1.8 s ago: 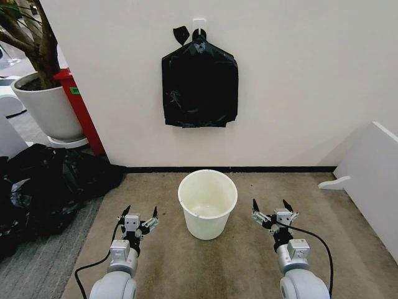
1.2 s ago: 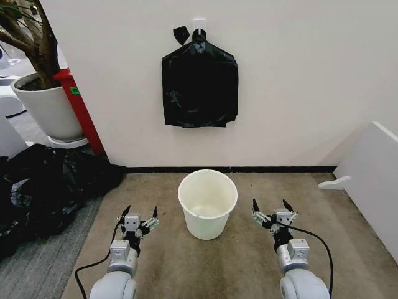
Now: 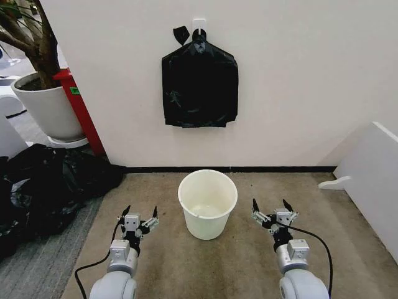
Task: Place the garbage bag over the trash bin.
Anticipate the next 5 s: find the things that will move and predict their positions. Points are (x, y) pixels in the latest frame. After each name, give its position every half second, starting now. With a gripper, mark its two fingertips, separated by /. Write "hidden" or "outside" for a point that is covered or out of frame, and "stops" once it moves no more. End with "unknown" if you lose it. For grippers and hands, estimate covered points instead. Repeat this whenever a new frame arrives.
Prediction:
robot's left gripper: (130, 207)/(155, 208) (125, 185)/(149, 182) (116, 167)/(142, 165) (119, 168)/(144, 165) (117, 171)/(142, 167) (117, 173)/(142, 170) (115, 175)/(140, 172) (115, 178)/(140, 174) (116, 180)/(141, 176) stops
robot's right gripper: (281, 199)/(255, 200) (281, 200)/(253, 197) (277, 183)/(249, 184) (264, 144)/(241, 143) (233, 96)/(212, 92) (222, 64)/(200, 60) (216, 53)/(197, 53) (212, 48)/(193, 50) (211, 46)/(199, 48) (204, 46)/(203, 46) (200, 51)/(200, 51)

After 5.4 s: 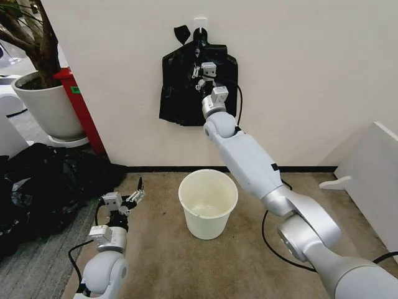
robot's right gripper: (197, 55)/(197, 55) (193, 69)/(193, 69) (187, 94)/(187, 94) (187, 111)/(187, 111) (183, 129)/(183, 129) (179, 141)/(179, 141) (181, 142)/(181, 142) (198, 123)/(186, 129) (229, 129)/(205, 133) (205, 98)/(183, 115) (195, 87)/(183, 110)

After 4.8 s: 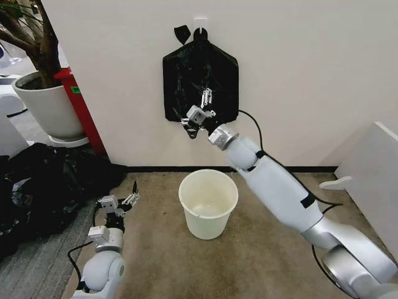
black garbage bag: (196, 87) (195, 87) (202, 86) (207, 85) (206, 85) (203, 85) (190, 83) (186, 83) (187, 83) (190, 83) (191, 83)
robot's left gripper: (110, 187)/(134, 183) (111, 187)/(135, 183) (109, 186)/(133, 182) (109, 186)/(133, 182) (109, 186)/(134, 182) (109, 177)/(133, 173) (112, 118)/(138, 127) (107, 76)/(134, 92) (141, 60)/(162, 82) (168, 74)/(178, 96) (176, 87)/(181, 103)
robot's right gripper: (192, 85)/(176, 107) (201, 88)/(191, 110) (210, 93)/(206, 102) (223, 88)/(217, 98) (220, 96)/(217, 101) (219, 96)/(219, 96) (193, 87)/(193, 87) (186, 86)/(186, 86) (186, 84)/(186, 84) (192, 82)/(192, 82) (195, 80)/(195, 80)

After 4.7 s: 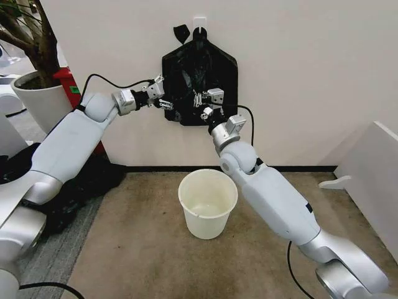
black garbage bag: (192, 83) (191, 83) (190, 83) (192, 89) (195, 95) (203, 142) (210, 163) (209, 184) (208, 189) (210, 195) (206, 199)
robot's left gripper: (175, 79)/(182, 98) (178, 92)/(182, 106) (178, 99)/(179, 100) (165, 73)/(165, 73) (166, 104)/(166, 104) (175, 137)/(175, 137) (187, 159)/(187, 159) (186, 181)/(186, 181) (184, 189)/(185, 189) (181, 200)/(181, 200) (172, 209)/(172, 209)
robot's right gripper: (194, 82)/(194, 82) (193, 79)/(193, 79) (191, 80)/(191, 80) (209, 83)/(209, 83) (218, 106)/(218, 106) (237, 137)/(237, 137) (242, 150)/(242, 150) (238, 182)/(238, 182) (238, 188)/(238, 188) (243, 212)/(243, 212) (239, 221)/(239, 221)

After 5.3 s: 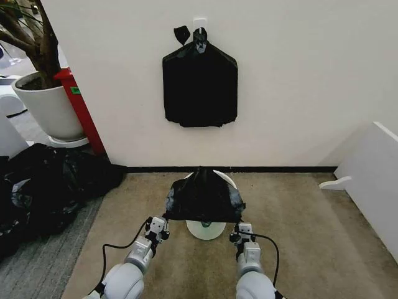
black garbage bag: (205, 199) (205, 201) (200, 200) (203, 201) (203, 201) (203, 201) (203, 201) (203, 201) (201, 199) (213, 193) (217, 193)
white plastic trash bin: (207, 204) (207, 204) (207, 204) (207, 204) (207, 204) (207, 204) (207, 204) (207, 204) (208, 200) (223, 199) (227, 203)
robot's left gripper: (168, 212)/(168, 212) (172, 213)/(172, 213) (161, 202)/(170, 206) (158, 196)/(179, 208) (148, 172)/(171, 180) (138, 172)/(161, 178) stops
robot's right gripper: (238, 219)/(238, 219) (240, 218)/(240, 218) (241, 221)/(231, 222) (253, 206)/(228, 212) (251, 166)/(230, 168) (241, 162)/(224, 168) (235, 169)/(221, 177) (228, 175)/(221, 179) (226, 178)/(225, 178) (251, 188)/(250, 188) (254, 206)/(253, 206)

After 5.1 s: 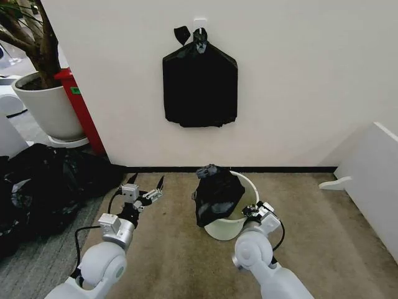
robot's left gripper: (137, 175)/(161, 178) (137, 176)/(161, 179) (138, 177)/(162, 180) (140, 177)/(163, 180) (151, 169)/(171, 171) (176, 178)/(194, 182) (185, 177)/(205, 181) (196, 183)/(215, 186) (199, 186)/(209, 188) (202, 191)/(204, 192) (197, 188)/(204, 190)
robot's right gripper: (253, 206)/(253, 206) (259, 190)/(249, 184) (252, 181)/(231, 184) (236, 184)/(225, 184) (232, 179)/(232, 179) (237, 177)/(237, 177) (240, 178)/(239, 178) (242, 177)/(242, 177) (240, 177)/(240, 177) stops

